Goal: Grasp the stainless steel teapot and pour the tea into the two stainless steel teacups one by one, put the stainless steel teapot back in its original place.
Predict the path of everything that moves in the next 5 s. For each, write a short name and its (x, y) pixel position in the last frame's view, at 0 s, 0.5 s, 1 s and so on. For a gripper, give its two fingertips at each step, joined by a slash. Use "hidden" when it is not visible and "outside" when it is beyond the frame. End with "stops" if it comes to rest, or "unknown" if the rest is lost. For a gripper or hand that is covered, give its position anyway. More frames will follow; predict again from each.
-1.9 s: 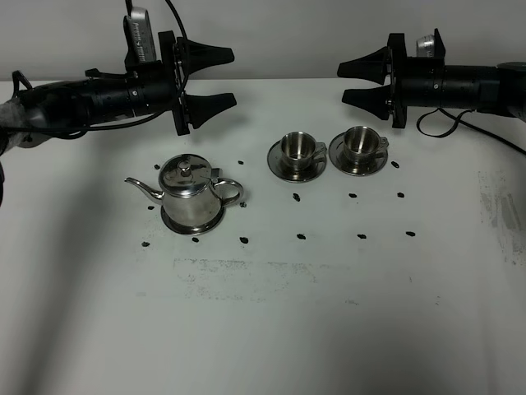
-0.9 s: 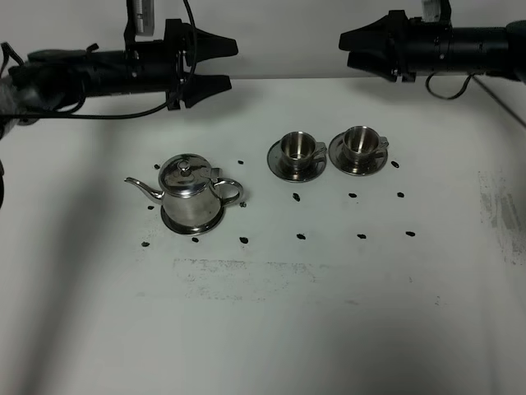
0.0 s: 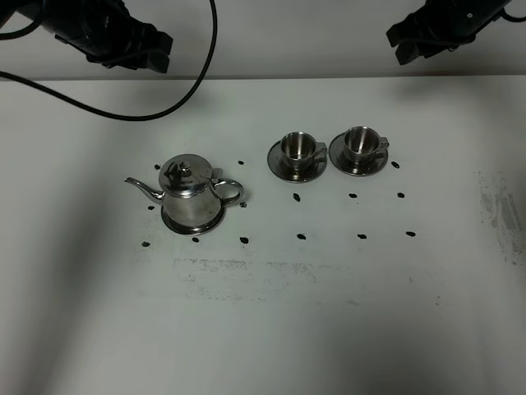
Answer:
left gripper: (165, 66)/(168, 49) (122, 48)/(109, 30) (130, 36)/(117, 20) (142, 32)/(129, 18) (142, 34)/(130, 20) (141, 39)/(129, 26) (138, 44)/(126, 31) (133, 50)/(122, 36) (112, 53)/(100, 37) (210, 112)/(204, 98) (250, 156)/(251, 147)
right gripper: (399, 58)/(389, 38) (435, 53)/(420, 35) (502, 109)/(498, 95) outside outside outside outside outside outside outside outside

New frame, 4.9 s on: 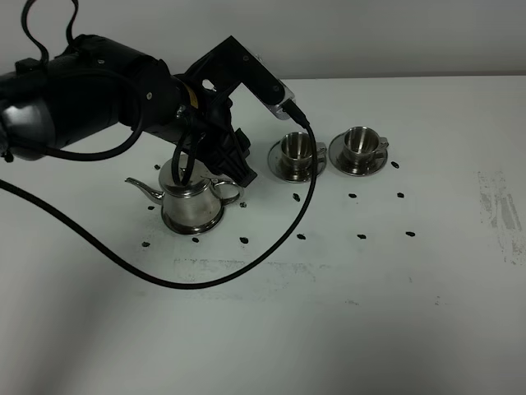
left gripper: (247, 151)/(248, 142) (257, 169)/(259, 160) (266, 187)/(270, 179) (246, 211)/(264, 192) (231, 227)/(259, 200) (232, 230)/(261, 202) (244, 241)/(272, 213) (258, 259)/(281, 228) (259, 271)/(280, 239) (240, 275)/(262, 242) (221, 278)/(244, 246)

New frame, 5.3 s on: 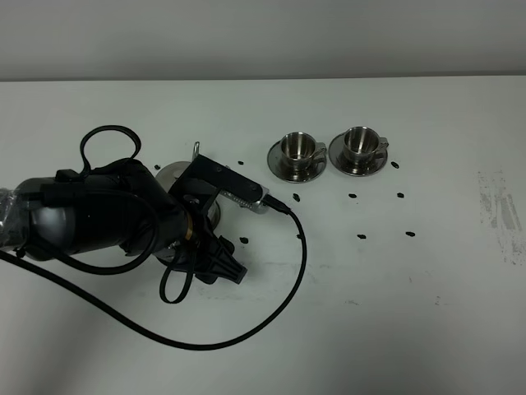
left gripper: (210, 281)/(233, 249) (189, 286)/(215, 254) (168, 280)/(189, 250) (157, 230)/(139, 220) (170, 221)/(133, 211) (182, 225)/(144, 212) (179, 227)/(144, 215) (178, 227)/(145, 216) (178, 227)/(146, 216) (176, 228)/(159, 222) (172, 226)/(160, 222)

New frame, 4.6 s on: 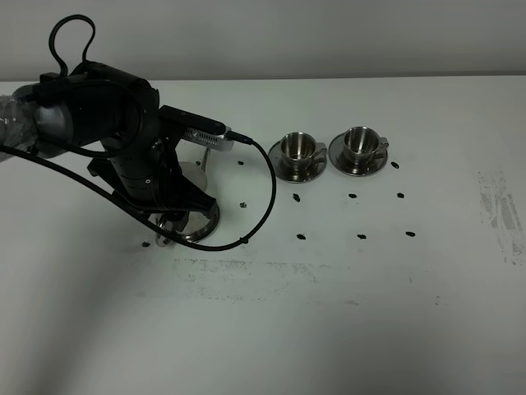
stainless steel teapot: (186, 198) (185, 195) (184, 192) (190, 167) (232, 134) (273, 102) (276, 96) (281, 91) (285, 89) (290, 89) (293, 88)
left gripper: (176, 228)/(162, 224) (171, 226)/(159, 221) (166, 224)/(156, 219) (168, 195)/(159, 190) (203, 158)/(196, 151) (236, 122)/(231, 114) (240, 107)/(238, 99) (246, 96)/(245, 88) (251, 90)/(252, 82) (258, 88)/(260, 80) (262, 84)/(265, 77)

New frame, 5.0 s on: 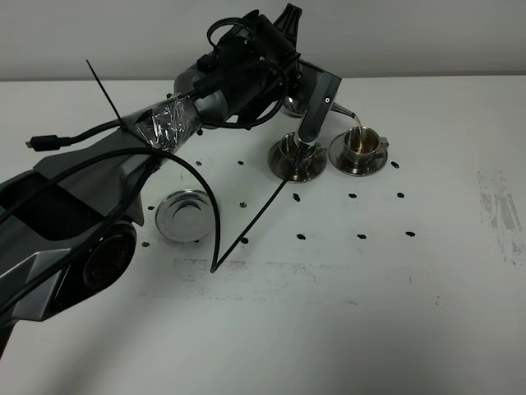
stainless steel teapot: (293, 88) (294, 87) (297, 87) (302, 86) (304, 85) (303, 86) (301, 87) (298, 89) (301, 89) (329, 73) (354, 137)
left gripper: (262, 84)/(265, 77) (265, 82)/(269, 75) (269, 82)/(273, 74) (275, 81)/(280, 74) (279, 80)/(284, 72) (276, 81)/(281, 74) (272, 84)/(276, 77) (268, 86)/(271, 79) (268, 90)/(270, 82) (293, 82)/(292, 73) (316, 149)/(313, 140)

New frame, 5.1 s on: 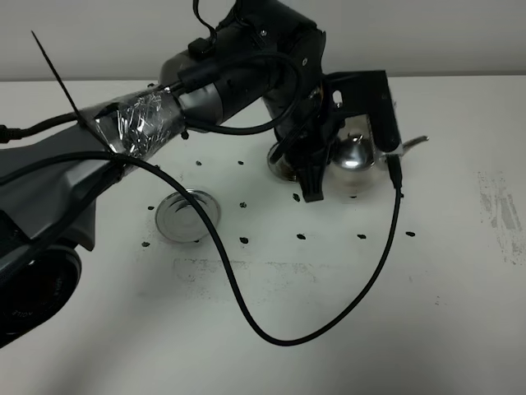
stainless steel teapot: (356, 155) (358, 182) (359, 199) (320, 156) (250, 113) (209, 99) (216, 97) (233, 95) (237, 90) (238, 87) (239, 87)
left gripper: (318, 167)/(315, 158) (323, 196)/(320, 187) (325, 213)/(322, 205) (285, 169)/(281, 161) (214, 123)/(211, 115) (175, 102)/(175, 94) (183, 95)/(185, 87) (202, 88)/(206, 81) (207, 83)/(211, 75) (210, 80)/(215, 72) (211, 79)/(216, 72)

